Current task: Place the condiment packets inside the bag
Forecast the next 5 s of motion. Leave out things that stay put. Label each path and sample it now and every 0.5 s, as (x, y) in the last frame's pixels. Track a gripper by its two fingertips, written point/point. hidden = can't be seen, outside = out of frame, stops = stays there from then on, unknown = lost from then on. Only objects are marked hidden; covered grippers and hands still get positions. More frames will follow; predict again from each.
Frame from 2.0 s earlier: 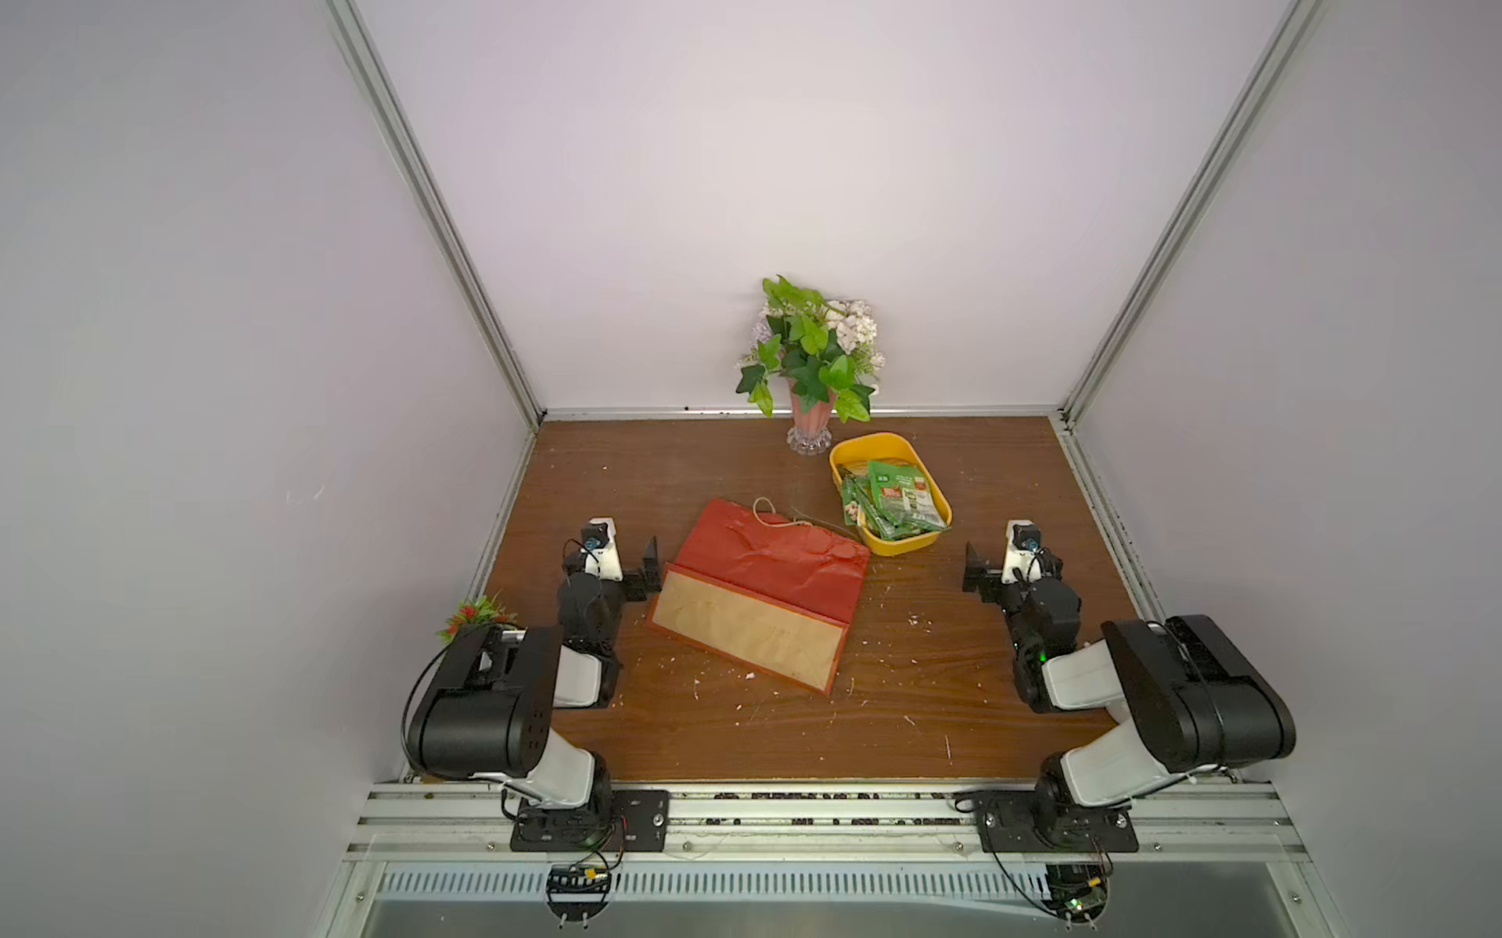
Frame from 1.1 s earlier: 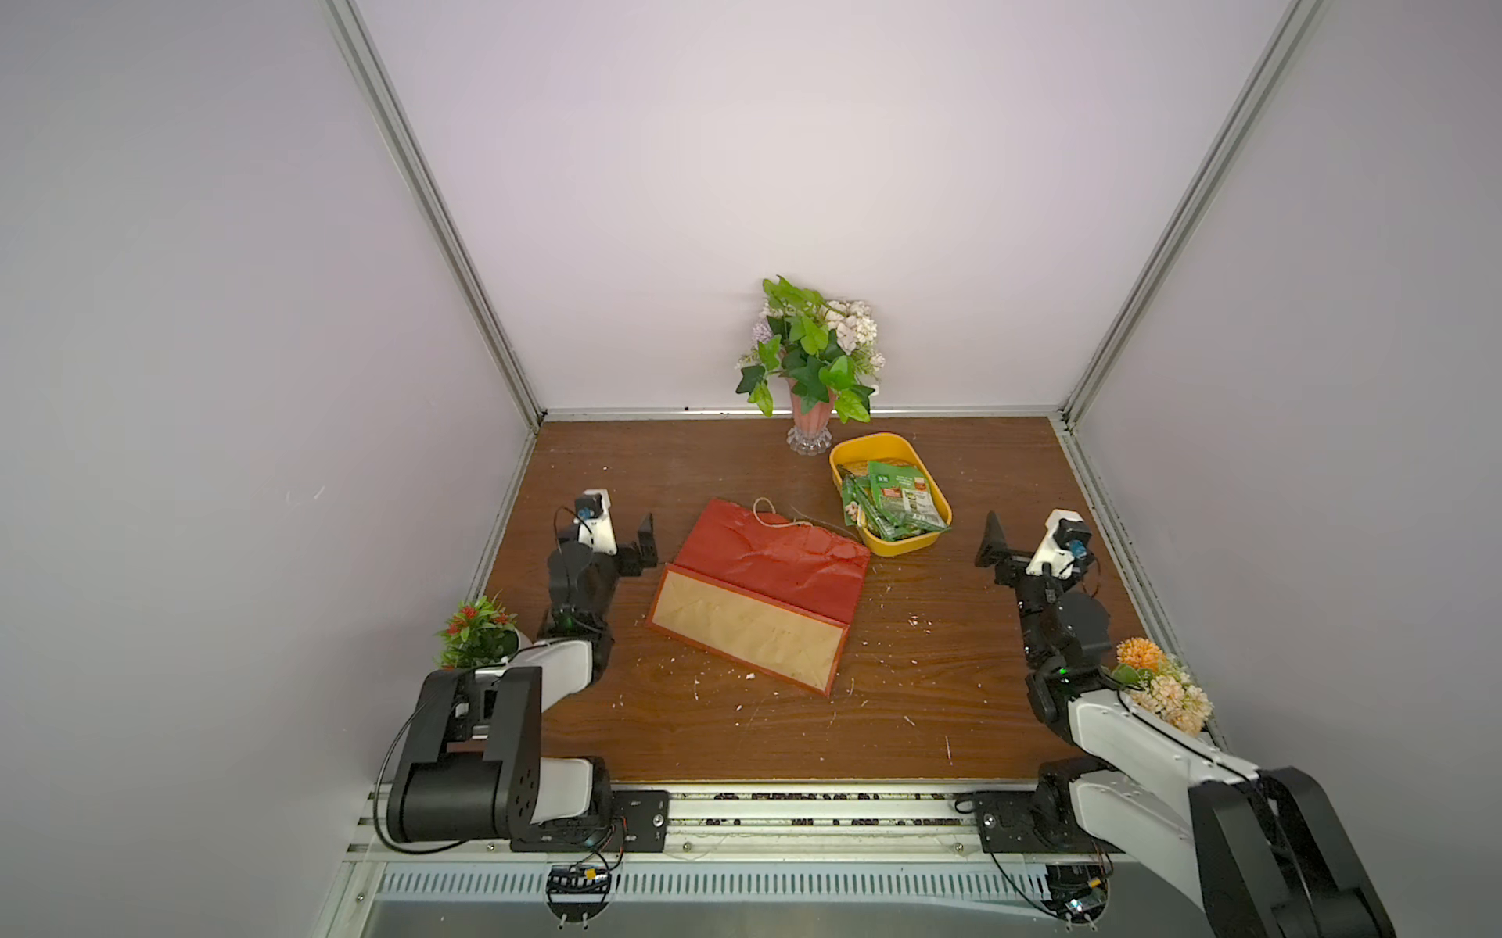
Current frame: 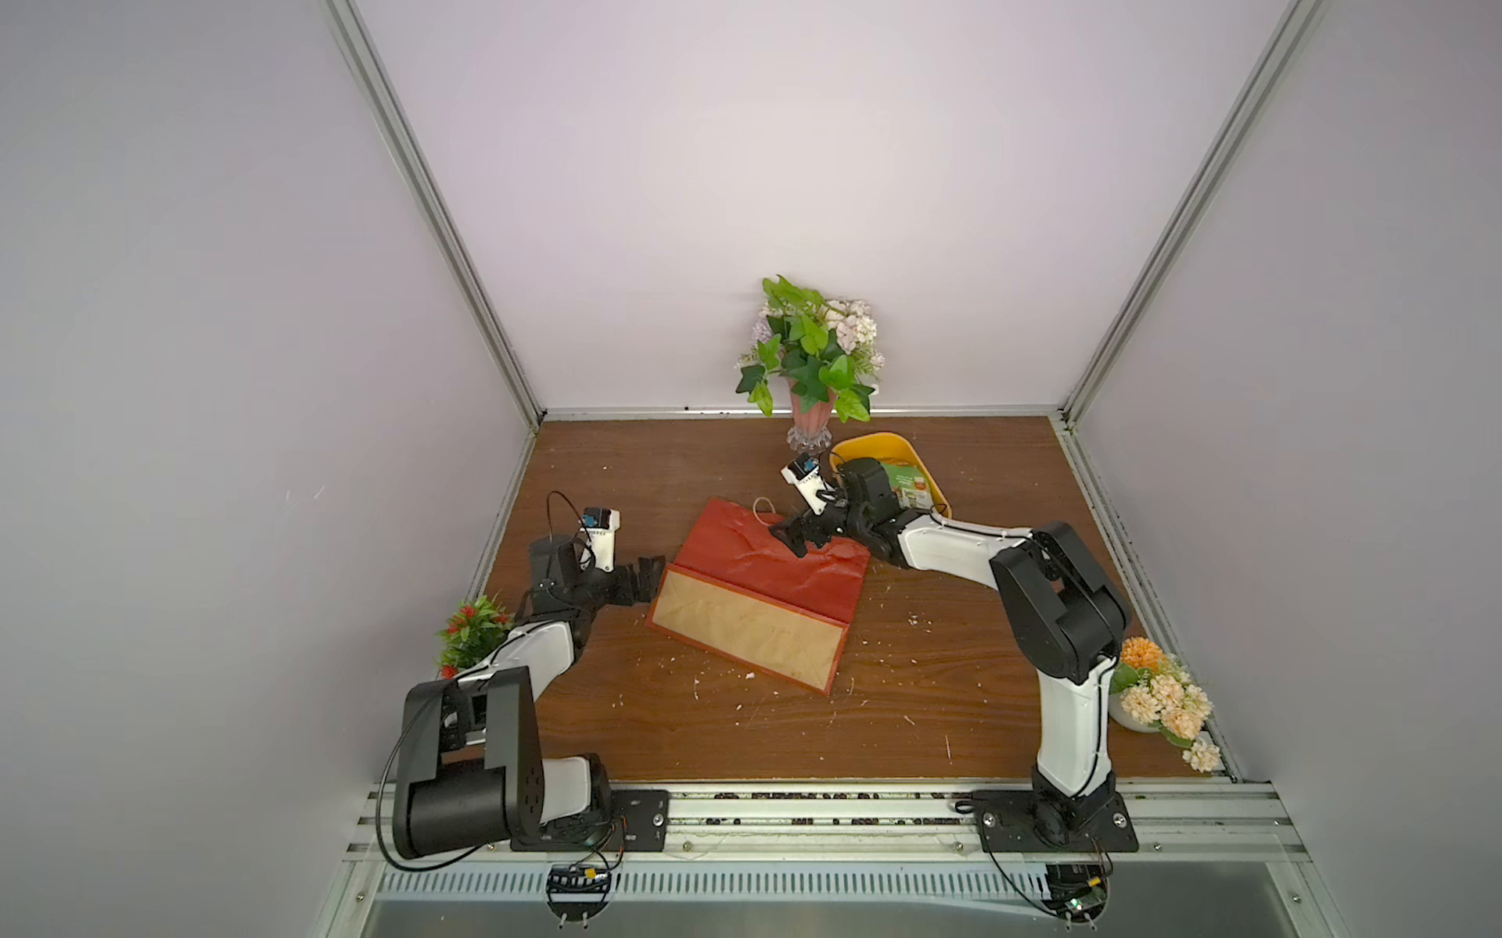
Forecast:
red paper bag: (760, 591) (760, 591) (760, 589) (761, 563) (836, 540) (808, 577) (789, 580) (760, 590) (759, 583) (746, 570) (745, 581)
robot's left gripper: (614, 556)/(663, 560) (612, 554)/(661, 558) (616, 548)/(664, 556) (640, 505)/(686, 530) (680, 459)/(727, 494) (692, 476)/(737, 506) (738, 507)/(778, 550) (728, 498)/(771, 541) (724, 527)/(765, 571) (714, 546)/(754, 584) (702, 539)/(709, 544)
robot's right gripper: (770, 527)/(801, 498) (766, 537)/(787, 512) (783, 518)/(783, 518) (795, 462)/(795, 462) (816, 454)/(816, 454) (819, 511)/(819, 511) (791, 500)/(791, 500) (781, 493)/(781, 493) (760, 499)/(760, 499) (741, 504)/(741, 504) (722, 508)/(750, 504)

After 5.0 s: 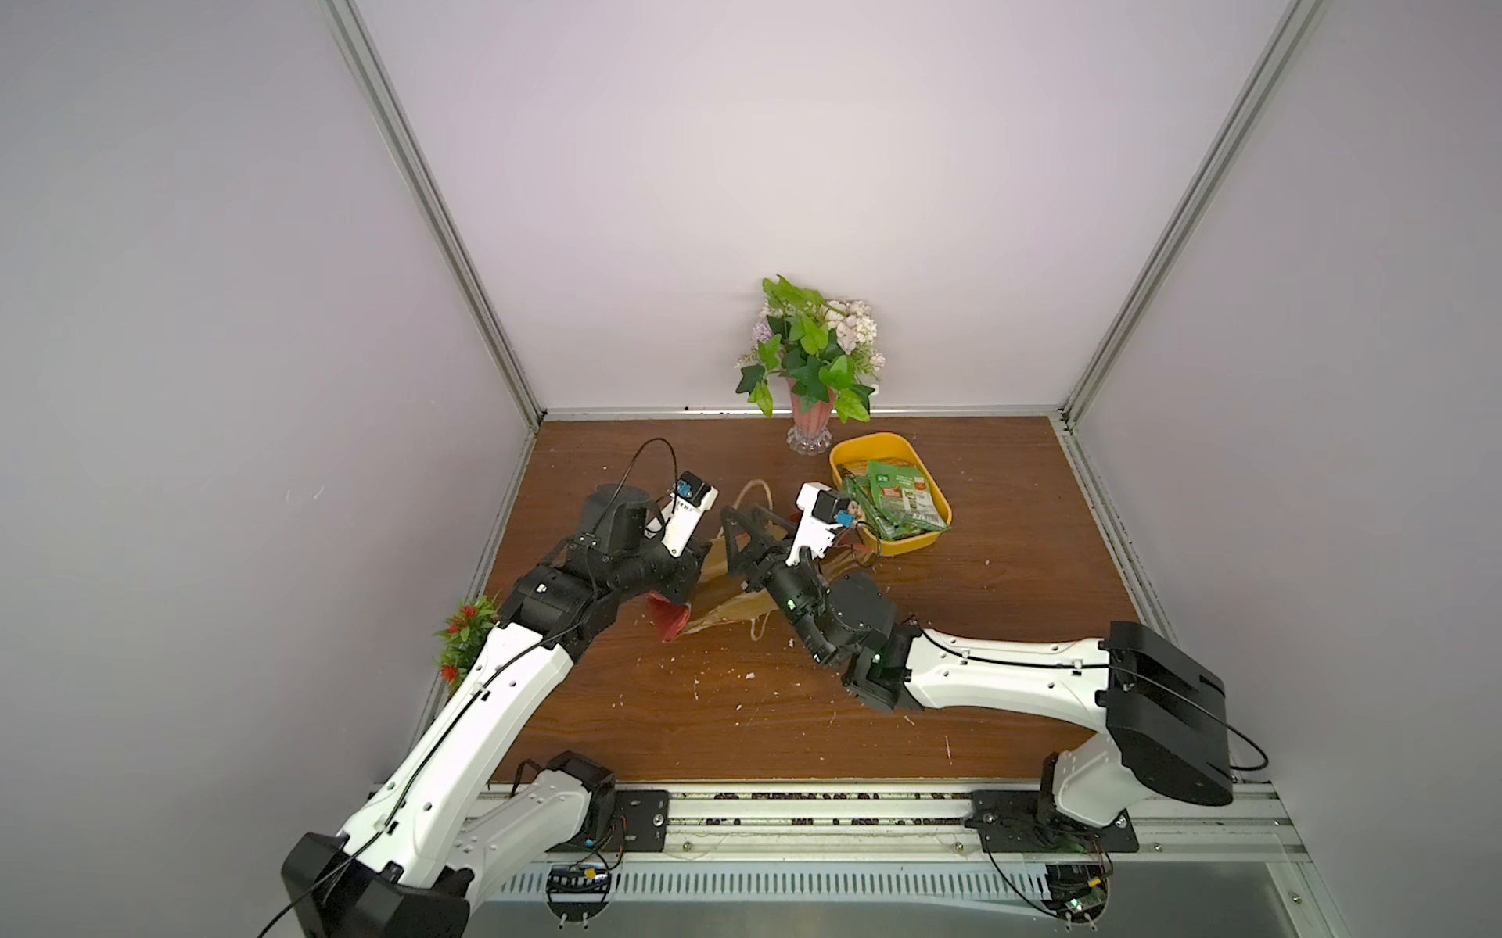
red paper bag: (746, 579) (723, 600) (723, 598) (737, 586) (759, 553) (765, 531) (763, 543) (763, 546) (761, 541) (759, 509) (762, 485)
robot's left gripper: (703, 542)/(711, 547) (700, 532)/(712, 541) (695, 613)/(708, 674) (732, 628)/(732, 630) (764, 523)/(765, 525) (753, 496)/(755, 498) (751, 508)/(753, 510) (749, 508)/(751, 509) (732, 495)/(757, 515) (715, 480)/(769, 518) (704, 483)/(760, 524)
robot's right gripper: (722, 509)/(747, 505) (791, 533)/(832, 530) (822, 607)/(867, 598) (843, 620)/(885, 614) (850, 614)/(887, 623) (788, 583)/(817, 594) (773, 562)/(792, 574) (770, 550)/(788, 566) (774, 547)/(774, 547) (764, 520)/(764, 520) (764, 485)/(764, 485)

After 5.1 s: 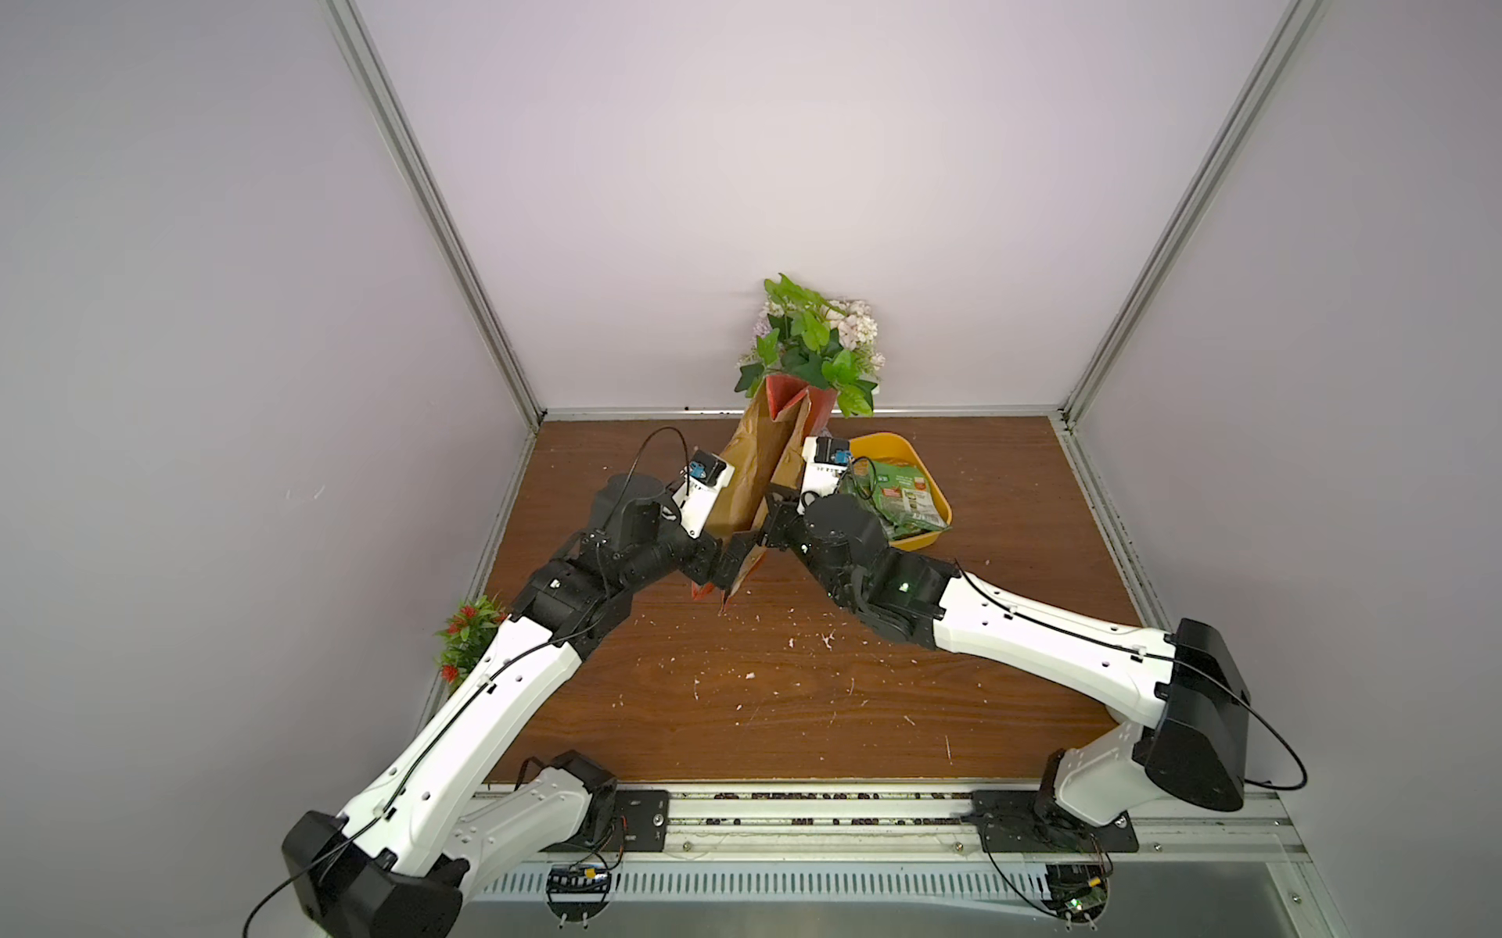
red paper bag: (763, 481) (759, 489) (751, 489) (740, 480) (736, 500) (741, 513) (747, 531) (739, 536) stops
robot's left gripper: (701, 496)/(756, 534) (682, 493)/(735, 519) (716, 513)/(719, 515) (683, 490)/(686, 491) (651, 502)/(653, 503) (649, 506)/(669, 519) (627, 448)/(697, 487) (569, 463)/(633, 473) (583, 490)/(641, 498) (612, 536)/(663, 542) (662, 563)/(703, 588)
robot's right gripper: (764, 486)/(764, 486) (768, 490)/(768, 490) (769, 486)/(769, 486) (783, 471)/(783, 471) (799, 493)/(799, 493) (810, 506)/(810, 506) (771, 505)/(771, 505) (761, 495)/(779, 489) (750, 454)/(803, 438) (862, 477)/(921, 461) (890, 513)/(942, 505)

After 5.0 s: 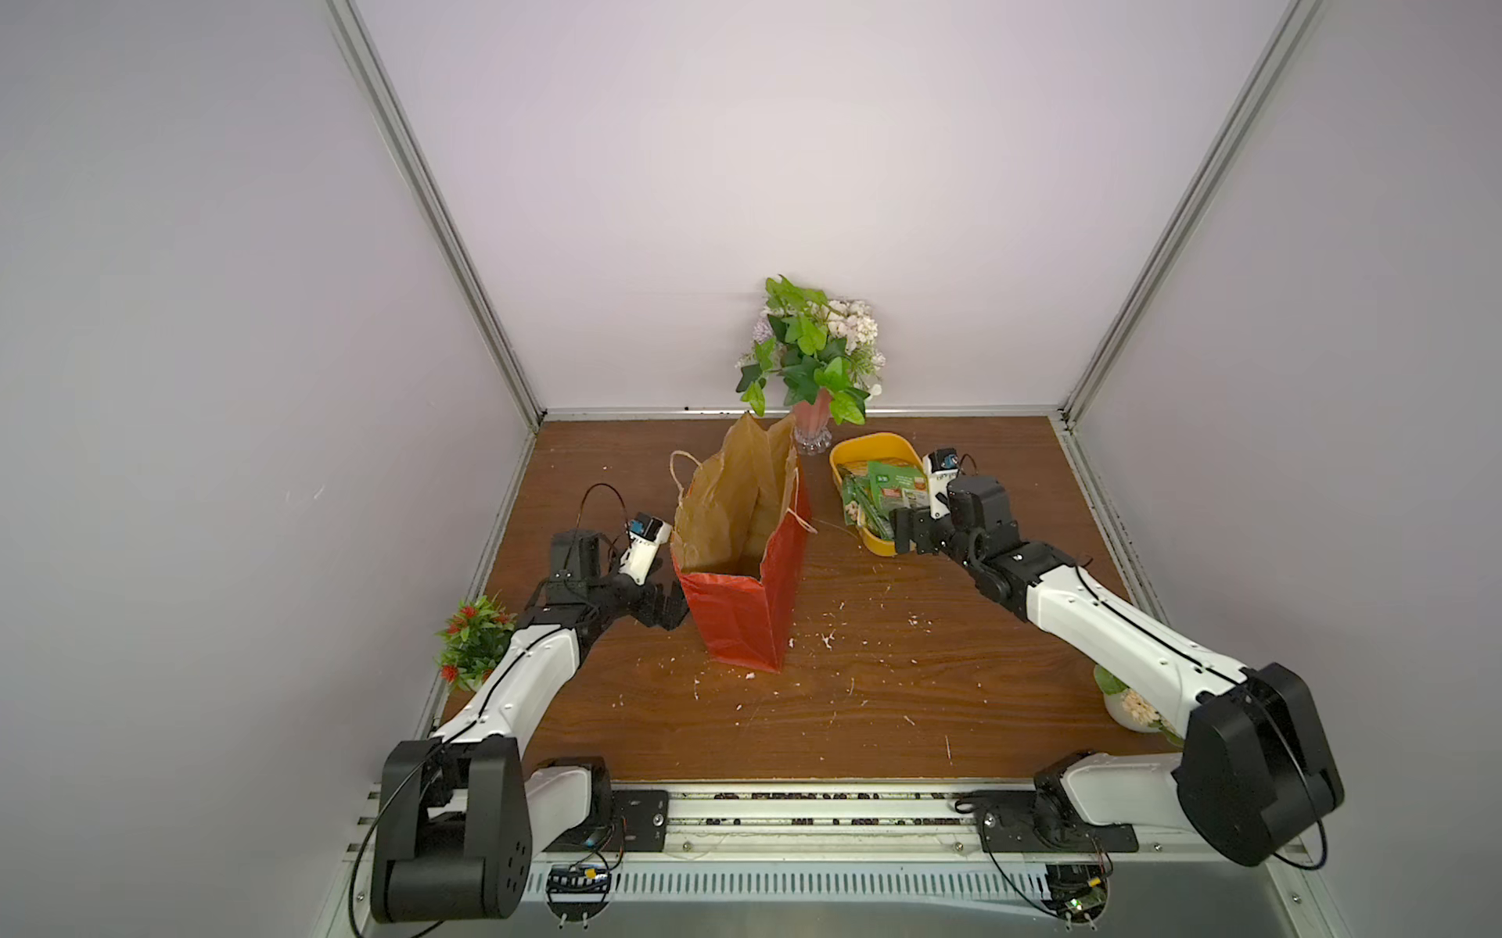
orange and green condiment packet: (897, 497) (897, 497) (896, 497) (891, 497) (893, 494) (908, 476) (904, 452) (837, 430) (760, 437) (758, 465) (756, 541)
robot's left gripper: (662, 563)/(703, 588) (688, 594)/(717, 630) (668, 574)/(696, 603) (641, 560)/(682, 577) (630, 554)/(674, 568) (626, 552)/(672, 566) (626, 553)/(671, 566) (618, 551)/(666, 561) (615, 551)/(664, 562) (622, 550)/(669, 564) (640, 557)/(685, 580)
robot's right gripper: (890, 513)/(942, 505) (866, 482)/(910, 478) (859, 466)/(895, 465) (870, 468)/(895, 467) (888, 463)/(888, 463) (909, 442)/(909, 442) (930, 416)/(930, 416) (854, 377)/(854, 377) (753, 408)/(753, 408) (759, 433)/(759, 433) (775, 413)/(801, 408)

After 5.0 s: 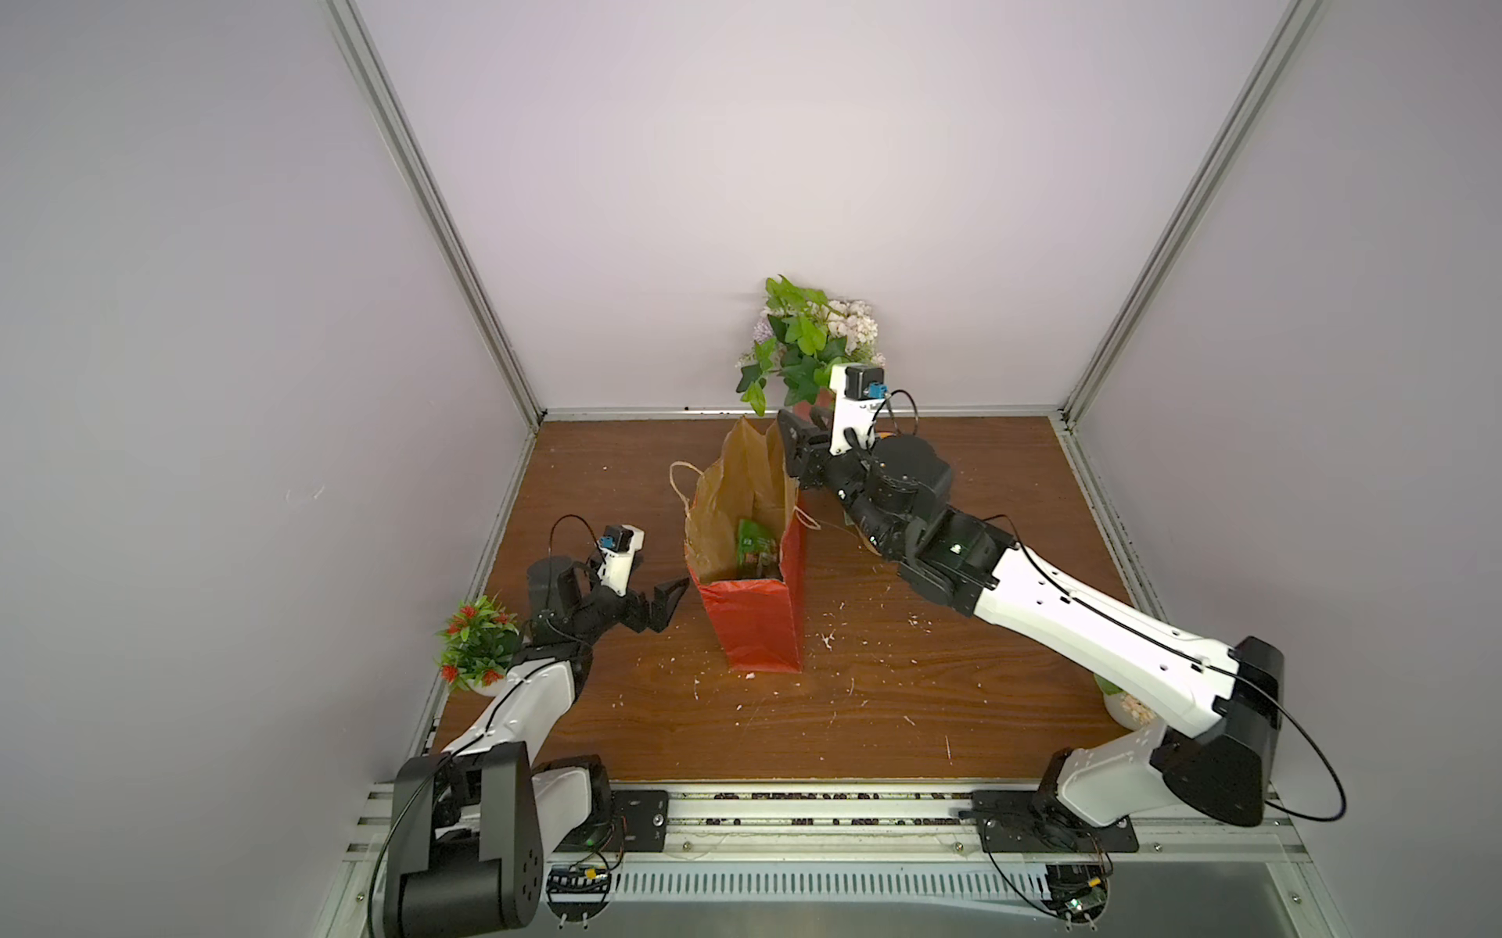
green and yellow condiment packet: hidden (885, 485) (885, 485) (885, 485) (886, 483) (896, 461) (886, 452) (860, 458) (781, 464) (759, 503) (756, 539)
robot's left gripper: (643, 558)/(687, 582) (643, 563)/(688, 586) (640, 567)/(686, 587) (638, 567)/(685, 587) (638, 568)/(685, 588) (638, 568)/(685, 588) (637, 567)/(684, 587) (643, 558)/(689, 584) (677, 568)/(716, 603) (687, 574)/(724, 615) (675, 572)/(715, 609)
robot's right gripper: (781, 409)/(808, 405) (884, 456)/(929, 459) (901, 479)/(937, 499) (890, 466)/(910, 490) (890, 462)/(897, 472) (901, 445)/(901, 445) (926, 417)/(926, 417) (889, 429)/(889, 429) (788, 439)/(788, 439) (764, 466)/(764, 466) (772, 456)/(801, 446)

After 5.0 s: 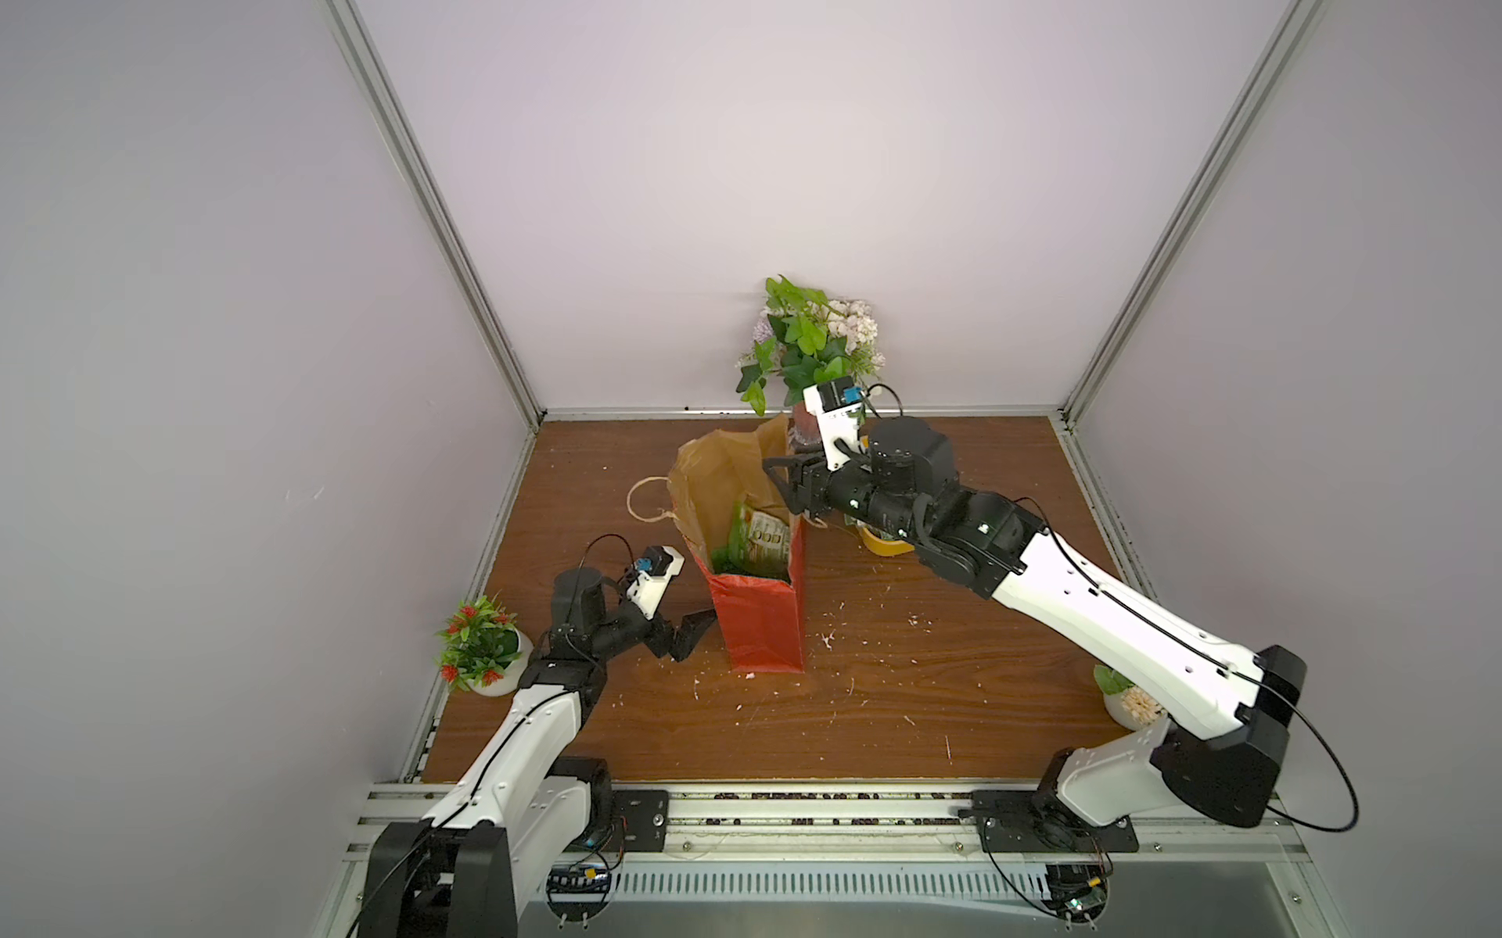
green and white condiment packet: hidden (889, 490) (889, 490) (889, 490) (889, 490) (889, 490) (889, 490) (889, 487) (887, 459) (896, 397) (904, 378)
robot's left gripper: (678, 573)/(717, 611) (657, 568)/(701, 597) (645, 566)/(692, 590) stops
robot's right gripper: (765, 458)/(793, 448) (908, 469)/(940, 475) (897, 486)/(921, 503) (876, 481)/(894, 500) (859, 479)/(882, 494) (877, 476)/(912, 461) (885, 503)/(912, 481) (896, 485)/(907, 477) (899, 461)/(899, 461) (926, 411)/(926, 411) (929, 410)/(929, 410)

